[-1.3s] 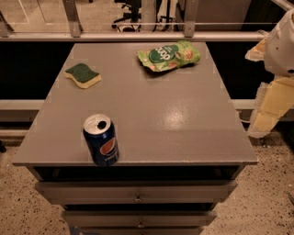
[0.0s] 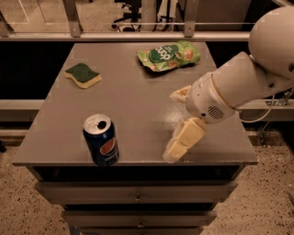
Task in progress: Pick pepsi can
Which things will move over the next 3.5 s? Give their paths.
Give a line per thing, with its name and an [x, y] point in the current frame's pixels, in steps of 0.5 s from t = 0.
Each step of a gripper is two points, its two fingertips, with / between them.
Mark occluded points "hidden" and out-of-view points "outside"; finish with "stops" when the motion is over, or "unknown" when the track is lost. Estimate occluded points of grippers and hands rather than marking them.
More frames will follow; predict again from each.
blue Pepsi can: [101, 140] [101, 140] [101, 140] [101, 140] [101, 140] [101, 140] [102, 137] [111, 129]
robot gripper: [171, 95]/[168, 160] [160, 95]/[155, 161] [150, 94]/[142, 162] [130, 91]/[120, 159] [113, 97]/[104, 166] [104, 106]/[95, 174] [100, 117]/[91, 167] [107, 120]/[98, 151]

